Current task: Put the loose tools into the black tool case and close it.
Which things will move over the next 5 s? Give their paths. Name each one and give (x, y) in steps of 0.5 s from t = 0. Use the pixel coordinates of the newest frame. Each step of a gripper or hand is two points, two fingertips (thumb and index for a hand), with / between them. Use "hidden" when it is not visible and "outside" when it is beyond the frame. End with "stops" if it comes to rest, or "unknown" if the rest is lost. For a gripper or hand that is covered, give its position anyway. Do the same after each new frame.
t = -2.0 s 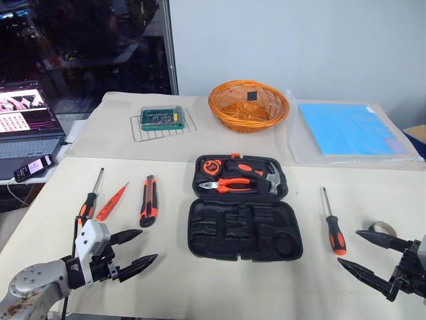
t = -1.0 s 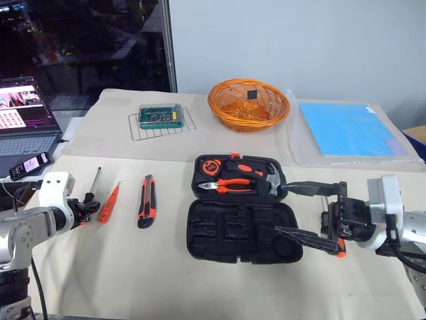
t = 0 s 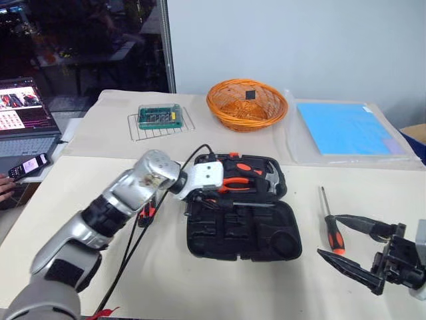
black tool case: (242, 209) (242, 209) (239, 205) (238, 203) (239, 206) (236, 204) (233, 203) (237, 204) (234, 203) stops
black and orange flathead screwdriver: (232, 204) (230, 207) (228, 202) (225, 201) (228, 203) (224, 203) stops
black and orange Phillips screwdriver: (331, 223) (331, 223) (334, 224) (332, 223) (334, 225) (331, 223) (313, 198) (264, 204) (254, 207) (244, 211) (242, 212)
left gripper: (214, 201)/(216, 208) (221, 205)/(220, 211) (234, 197)/(231, 200) (228, 198)/(226, 201) (241, 199)/(238, 203) (242, 193)/(246, 226) (218, 195)/(223, 227) (185, 204)/(189, 237) (180, 206)/(184, 239) (178, 205)/(182, 238) (177, 205)/(181, 238)
right gripper: (332, 217)/(317, 250) (330, 216)/(313, 250) (330, 213)/(311, 246) (328, 217)/(310, 250) (349, 211)/(323, 232) (352, 229)/(325, 235) (330, 203)/(318, 212) (282, 202)/(280, 213) (272, 202)/(270, 213) (262, 205)/(260, 217) (259, 204)/(259, 222)
human hand: (13, 193)/(16, 185) (11, 198)/(13, 189) (9, 199)/(12, 192) outside (9, 207)/(8, 201) (9, 202)/(8, 195) (28, 186)/(29, 176) (41, 175)/(42, 165) (24, 188)/(22, 175) outside outside

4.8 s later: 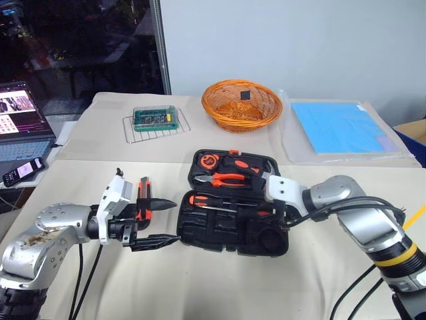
orange voltage tester pen: hidden hidden (104, 205) hidden (106, 205) (122, 205) (128, 207) (130, 206) (135, 197) (145, 177) (174, 193)
left gripper: (178, 205)/(181, 237) (176, 205)/(180, 239) (173, 206)/(180, 236) (154, 206)/(165, 229) (116, 209)/(130, 216) (127, 191)/(136, 197) (150, 173)/(163, 185) (139, 183)/(161, 194) (118, 206)/(136, 210) (136, 187)/(141, 191) (162, 196)/(165, 202)
right gripper: (258, 206)/(257, 219) (261, 200)/(262, 227) (244, 204)/(244, 215) (242, 202)/(239, 214) (246, 193)/(241, 223) (257, 192)/(250, 227) (273, 197)/(261, 234) (276, 195)/(265, 236) (265, 189)/(259, 230) (268, 195)/(261, 234) (278, 200)/(268, 239)

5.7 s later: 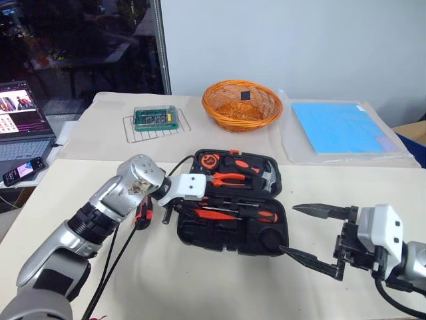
left gripper: (198, 209)/(198, 217) (198, 208)/(197, 217) (200, 207)/(198, 215) (207, 201)/(205, 213) (218, 192)/(214, 209) (216, 210)/(215, 213) (218, 214)/(217, 217) (222, 211)/(220, 215) (226, 200)/(224, 204) (130, 186)/(156, 189) (140, 206)/(155, 205)
right gripper: (292, 207)/(278, 247) (290, 207)/(276, 247) (289, 207)/(275, 247) (288, 207)/(274, 246) (287, 206)/(273, 245) (285, 203)/(272, 243) (284, 204)/(272, 243) (284, 207)/(272, 245) (284, 206)/(271, 245) (271, 193)/(261, 231) (269, 191)/(262, 230)

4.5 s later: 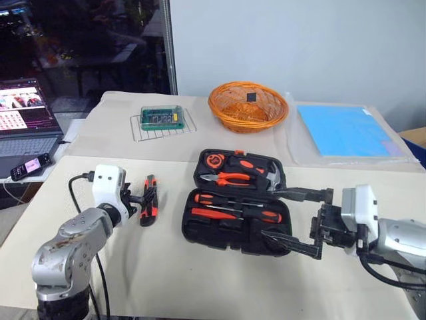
orange and black utility knife: (149, 201) (147, 199) (216, 215) (221, 231) (222, 233) (223, 234) (225, 236) stops
roll of black tape: hidden hidden hidden hidden hidden hidden hidden (381, 232) (383, 234) (382, 234) (367, 232)
left gripper: (130, 186)/(156, 189) (140, 206)/(155, 205) (200, 212)/(206, 228) (205, 222)/(207, 238) (206, 225)/(209, 241) (217, 218)/(218, 230) (227, 209)/(227, 217) (235, 202)/(234, 206) (233, 198)/(234, 225) (238, 199)/(241, 235) (239, 199)/(239, 237)
right gripper: (271, 193)/(261, 231) (269, 191)/(262, 230) (287, 197)/(274, 236) (292, 206)/(278, 245) (292, 204)/(279, 243) (301, 211)/(288, 251) (312, 218)/(298, 258) (323, 223)/(308, 261) (363, 221)/(337, 241) (384, 223)/(368, 237) (361, 227)/(354, 235)

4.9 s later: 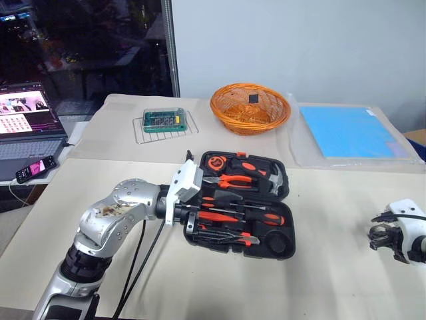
black tool case: (240, 206) (238, 205) (238, 205) (238, 205) (237, 204) (236, 203) (238, 204) (238, 196) (235, 204) (233, 212) (231, 213)
black and orange Phillips screwdriver: (249, 215) (247, 214) (246, 213) (246, 213) (245, 212) (244, 211) (246, 213) (246, 207) hidden hidden hidden
orange and black utility knife: (228, 238) (226, 236) (226, 237) (226, 237) (225, 236) (224, 235) (226, 237) (226, 229) hidden hidden hidden
roll of black tape: (381, 235) (310, 221) (281, 233) (276, 241) (275, 241) (274, 239) (276, 241) (276, 232) hidden hidden hidden
left gripper: (244, 198)/(244, 236) (218, 202)/(220, 239) (212, 204)/(215, 240) (212, 204)/(215, 240) (201, 182)/(212, 202) (187, 157)/(207, 158) (198, 165)/(203, 167) (198, 161)/(202, 167) (178, 172)/(183, 186) (158, 183)/(164, 204) (158, 188)/(161, 212)
right gripper: (375, 227)/(368, 236) (304, 223)/(298, 230) (277, 235)/(271, 245) (274, 234)/(269, 252) (286, 205)/(274, 218) (296, 175)/(277, 182) (280, 174)/(276, 177) (282, 168)/(278, 173) (298, 199)/(294, 204) (314, 229)/(310, 235) (314, 243)/(311, 247)

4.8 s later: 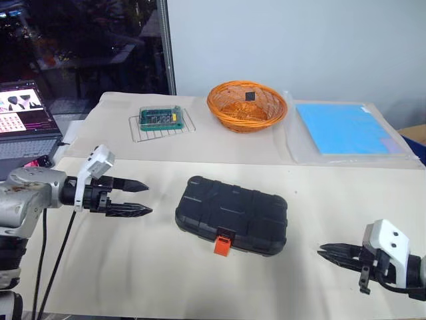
black tool case: (232, 215) (229, 208) (226, 201) (220, 194) (217, 185) (215, 179) stops
left gripper: (149, 188)/(153, 210) (172, 189)/(173, 214) (194, 190)/(194, 218) (202, 193)/(201, 222) (203, 194)/(203, 222) (203, 196)/(204, 223) (201, 197)/(202, 224) (200, 197)/(201, 225) (200, 196)/(201, 224) stops
right gripper: (319, 247)/(317, 251) (306, 236)/(302, 241) (293, 226)/(288, 231) (271, 225)/(266, 228) (262, 208)/(252, 216) (251, 194)/(236, 204) (240, 196)/(224, 203) (238, 198)/(225, 204) (236, 196)/(223, 201) (237, 197)/(227, 202) (236, 199)/(230, 203)

